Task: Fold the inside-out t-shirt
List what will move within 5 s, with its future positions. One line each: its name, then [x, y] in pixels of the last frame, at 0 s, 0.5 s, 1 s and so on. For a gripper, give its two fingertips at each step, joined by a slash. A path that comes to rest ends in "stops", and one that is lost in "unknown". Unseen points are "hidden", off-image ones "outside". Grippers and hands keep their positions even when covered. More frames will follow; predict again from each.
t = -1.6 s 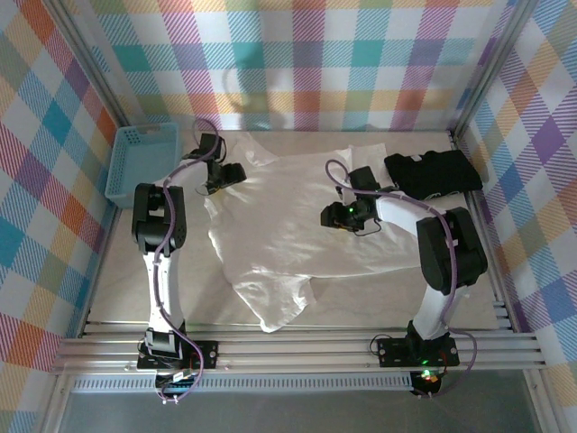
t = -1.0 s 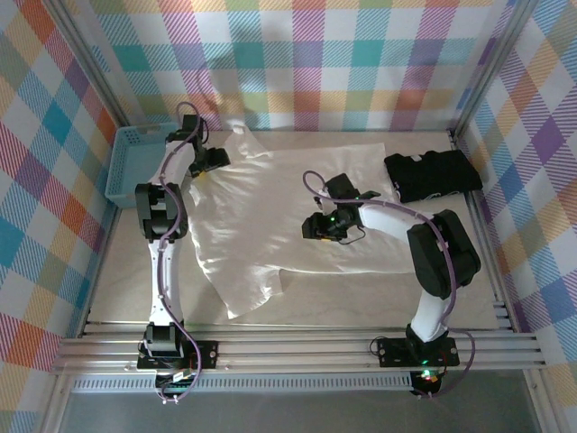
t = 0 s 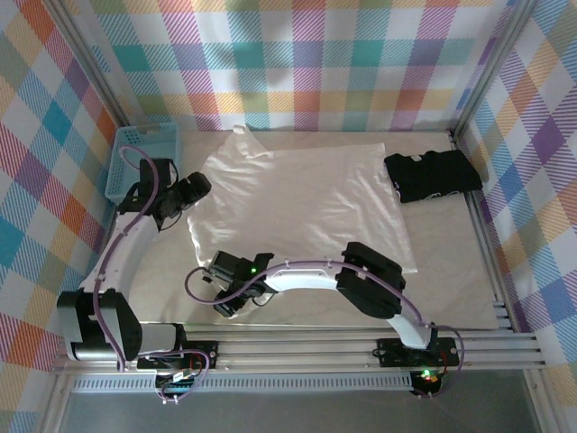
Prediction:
robot's left gripper: [183, 200]/[203, 185] [179, 210]/[201, 195] [179, 213]/[201, 198] [194, 245]/[215, 232] [216, 275]/[235, 264] [217, 268]/[236, 257] [210, 261]/[230, 251] [214, 304]/[227, 298] [217, 310]/[228, 306] [222, 308]/[222, 308] [226, 304]/[226, 304]
robot's right gripper: [222, 307]/[231, 295] [226, 299]/[226, 299] [220, 299]/[225, 295] [240, 304]/[248, 298] [257, 293]/[264, 289] [263, 293]/[270, 290] [261, 283]/[269, 279] [286, 265]/[296, 262] [288, 267]/[297, 264] [305, 259]/[317, 257] [386, 255]/[401, 265]

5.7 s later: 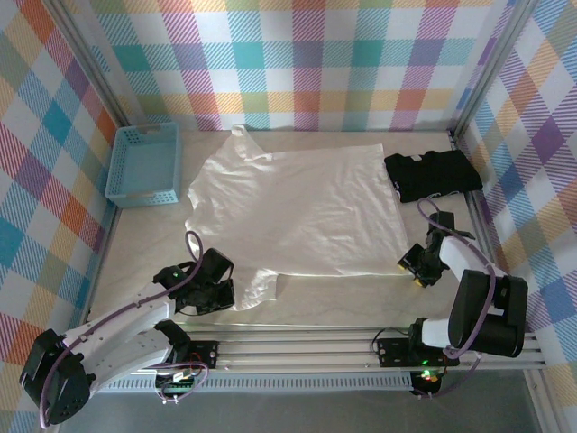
white t-shirt: [289, 216] [289, 216] [289, 216] [289, 213] [290, 206] [290, 200] [290, 198] [290, 196] [290, 195] [291, 201] [293, 210]
robot's left gripper: [228, 301]/[228, 301] [228, 300]/[228, 300] [228, 296]/[228, 296] [215, 276]/[215, 276] [210, 256]/[210, 256] [208, 232]/[208, 232] [206, 218]/[206, 218] [208, 207]/[208, 207] [198, 207]/[211, 200] [218, 231]/[231, 222] [214, 249]/[226, 241]
robot's right gripper: [404, 268]/[415, 278] [407, 270]/[414, 278] [410, 266]/[410, 266] [409, 253]/[409, 253] [407, 230]/[407, 230] [406, 217]/[406, 217] [402, 210]/[402, 210] [394, 202]/[397, 204] [377, 192]/[392, 199] [347, 212]/[360, 216] [360, 237]/[370, 241]

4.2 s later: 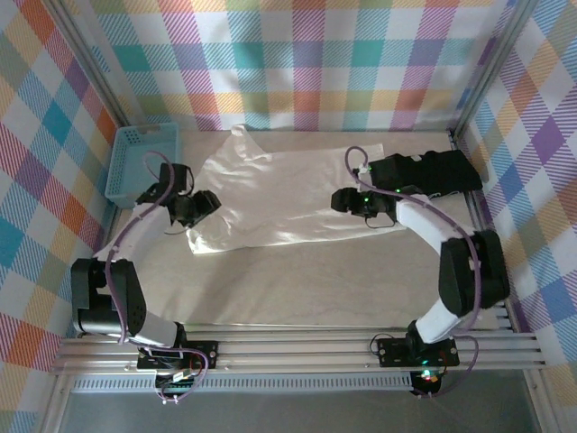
white t-shirt: [290, 195] [292, 205] [294, 214] [295, 220] [295, 220] [295, 220] [295, 220] [295, 221] [296, 221] [295, 229] [293, 243]
robot's left gripper: [204, 215]/[217, 206] [216, 236]/[228, 228] [212, 258]/[224, 249] [201, 256]/[213, 245] [202, 260]/[214, 248] [202, 260]/[214, 249] [202, 261]/[214, 249] [194, 259]/[207, 248] [220, 238]/[234, 230] [208, 280]/[222, 269] [213, 211]/[230, 201]
robot's right gripper: [334, 203]/[348, 206] [354, 216]/[365, 220] [363, 251]/[373, 254] [254, 252]/[263, 239] [240, 258]/[244, 246] [248, 245]/[248, 245] [279, 213]/[280, 212] [293, 220]/[304, 218] [364, 239]/[378, 243] [369, 264]/[381, 271] [382, 204]/[400, 213]

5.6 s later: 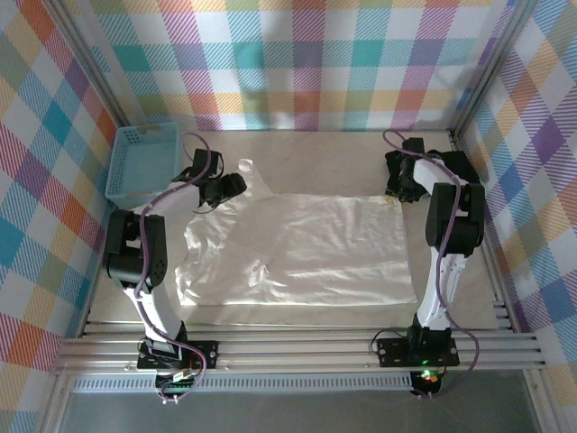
white t-shirt: [292, 246] [292, 246] [292, 246] [292, 246] [292, 246] [292, 246] [292, 247] [292, 247] [293, 252] [294, 258] [294, 263]
robot's left gripper: [224, 196]/[240, 187] [227, 186]/[243, 178] [227, 185]/[243, 177] [235, 168]/[250, 161] [240, 164]/[250, 161] [239, 163]/[244, 161] [241, 157]/[241, 157] [224, 163]/[224, 163] [208, 190]/[208, 190] [205, 212]/[205, 212] [202, 227]/[202, 227]
robot's right gripper: [392, 194]/[401, 198] [393, 199]/[397, 200] [398, 195]/[398, 195] [396, 192]/[396, 192] [394, 191]/[394, 191] [393, 191]/[393, 191] [393, 191]/[393, 191] [399, 190]/[399, 190] [405, 201]/[405, 201] [409, 211]/[409, 211] [411, 225]/[411, 225]

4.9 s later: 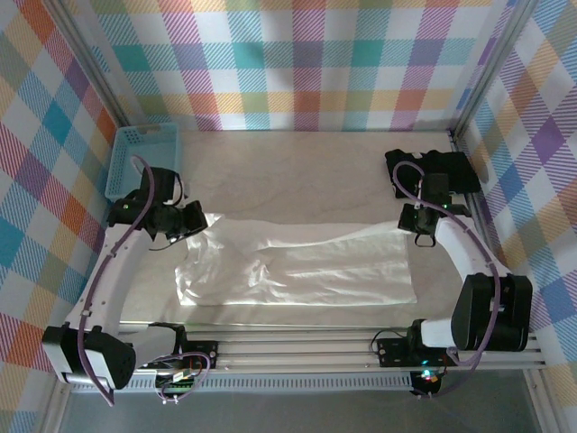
robot's left gripper: [203, 225]/[203, 225] [202, 242]/[202, 242] [205, 240]/[205, 240] [207, 239]/[207, 239] [206, 238]/[207, 237] [206, 245]/[206, 245] [206, 245]/[206, 245] [206, 245]/[207, 245] [207, 245]/[207, 245] [194, 263]/[206, 257] [234, 229]/[249, 222]
robot's right gripper: [411, 221]/[411, 221] [405, 240]/[416, 245] [273, 262]/[285, 248] [237, 263]/[249, 247] [254, 252]/[256, 249] [248, 260]/[251, 256] [239, 267]/[245, 257] [246, 260]/[246, 260] [245, 256]/[245, 256] [253, 279]/[257, 272] [261, 244]/[269, 238]

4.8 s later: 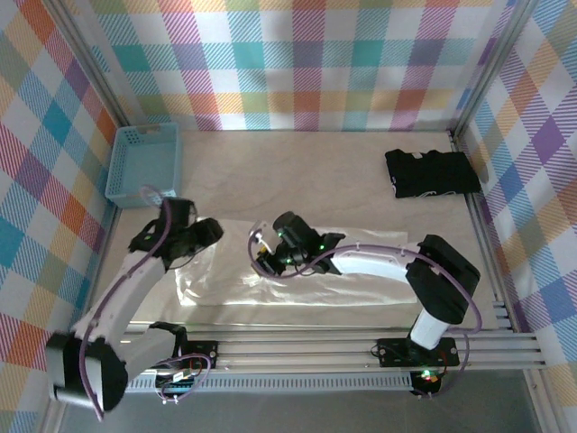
white t-shirt: [294, 264] [294, 264] [294, 264] [294, 264] [295, 265] [296, 265] [289, 262] [254, 253] [222, 248] [235, 250] [246, 250]
robot's left gripper: [203, 240]/[218, 232] [222, 223]/[236, 217] [188, 234]/[209, 222] [187, 265]/[213, 248] [190, 263]/[216, 248] [203, 260]/[228, 248] [226, 259]/[226, 259] [182, 227]/[183, 227] [152, 208]/[152, 208] [261, 232]/[281, 240] [222, 253]/[251, 248]
robot's right gripper: [253, 264]/[260, 255] [277, 246]/[285, 244] [282, 246]/[291, 244] [276, 244]/[289, 240] [275, 247]/[287, 243] [274, 248]/[286, 244] [274, 248]/[286, 244] [299, 227]/[313, 223] [310, 236]/[324, 231] [333, 232]/[349, 229] [297, 240]/[314, 234]

